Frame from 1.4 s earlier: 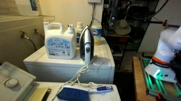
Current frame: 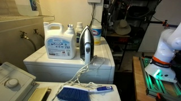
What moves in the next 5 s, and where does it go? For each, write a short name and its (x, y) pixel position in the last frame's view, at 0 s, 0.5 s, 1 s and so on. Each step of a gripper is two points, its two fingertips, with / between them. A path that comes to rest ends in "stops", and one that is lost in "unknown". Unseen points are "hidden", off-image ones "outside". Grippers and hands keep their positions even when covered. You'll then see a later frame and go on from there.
white flip lid of wipes canister: (97, 26) (97, 26) (97, 26) (97, 26) (97, 26) (97, 26) (97, 24) (98, 22) (101, 21) (103, 23) (104, 26)
gripper: (108, 19)/(108, 18) (104, 19)/(102, 16) (99, 22)/(97, 18) (97, 24)/(94, 20) (96, 25)/(94, 20) (95, 25)/(93, 20) (95, 23)/(94, 17) (97, 20)/(97, 13) (100, 18)/(101, 10) (102, 22)/(103, 14) (104, 26)/(104, 19)

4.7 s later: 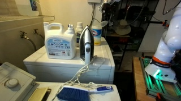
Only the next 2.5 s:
white flip lid of wipes canister: (104, 24) (104, 27) stops
gripper: (103, 24)/(103, 16) (105, 28)/(105, 21) (105, 24)/(106, 18) (105, 17)/(107, 12) (106, 16)/(106, 13) (108, 14)/(109, 10)

